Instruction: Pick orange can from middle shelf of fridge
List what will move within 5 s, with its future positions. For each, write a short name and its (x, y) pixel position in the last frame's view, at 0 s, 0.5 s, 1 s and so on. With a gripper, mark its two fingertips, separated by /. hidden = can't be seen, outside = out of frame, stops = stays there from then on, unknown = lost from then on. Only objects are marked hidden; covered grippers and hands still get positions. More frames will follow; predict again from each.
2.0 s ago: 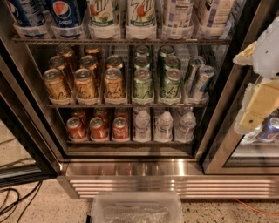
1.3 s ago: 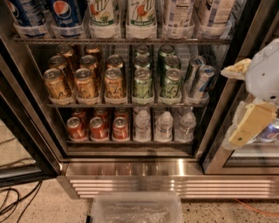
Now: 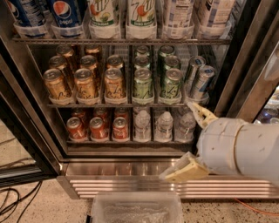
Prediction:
robot gripper with yellow fingers: (160, 177)/(188, 103) (146, 176)/(180, 109) (139, 173)/(173, 110) (132, 171)/(168, 109) (139, 158)/(184, 110) (157, 144)/(211, 112) (158, 143)/(215, 112) (150, 146)/(208, 109) (138, 150)/(197, 110) (125, 156)/(184, 114) (111, 161)/(170, 118)

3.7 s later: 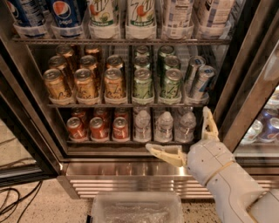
robot gripper with yellow fingers: (147, 146)/(205, 108) (134, 152)/(192, 112) (120, 157)/(179, 116) (106, 162)/(165, 120) (94, 159)/(153, 121) (83, 154)/(145, 120) (77, 148)/(138, 116) (80, 141)/(139, 113) (85, 131)/(139, 109) (87, 123)/(137, 104) (86, 116)/(135, 99)

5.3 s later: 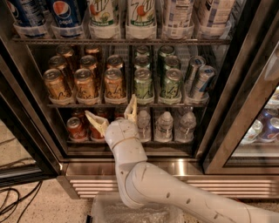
orange LaCroix can: (115, 84) (115, 84) (115, 84) (115, 84) (115, 84) (115, 84) (116, 83) (116, 83) (116, 83) (115, 77) (113, 71)
robot gripper with yellow fingers: (86, 112)/(134, 95) (87, 107)/(133, 92) (89, 104)/(131, 89) (92, 100)/(132, 87) (95, 95)/(132, 84) (98, 89)/(130, 80) (101, 85)/(128, 79) (103, 84)/(128, 79) (103, 84)/(128, 78) (101, 78)/(126, 72) (99, 73)/(125, 66)

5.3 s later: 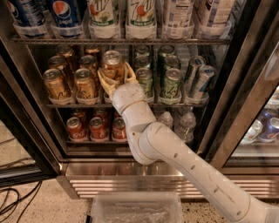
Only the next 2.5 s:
orange LaCroix can: (113, 68) (113, 73) (117, 84) (123, 100) (126, 118) (127, 135)
robot gripper with yellow fingers: (99, 70)/(126, 63) (99, 78)/(126, 67) (102, 91)/(130, 78) (108, 108)/(137, 94) (109, 131)/(141, 112) (109, 150)/(140, 124)

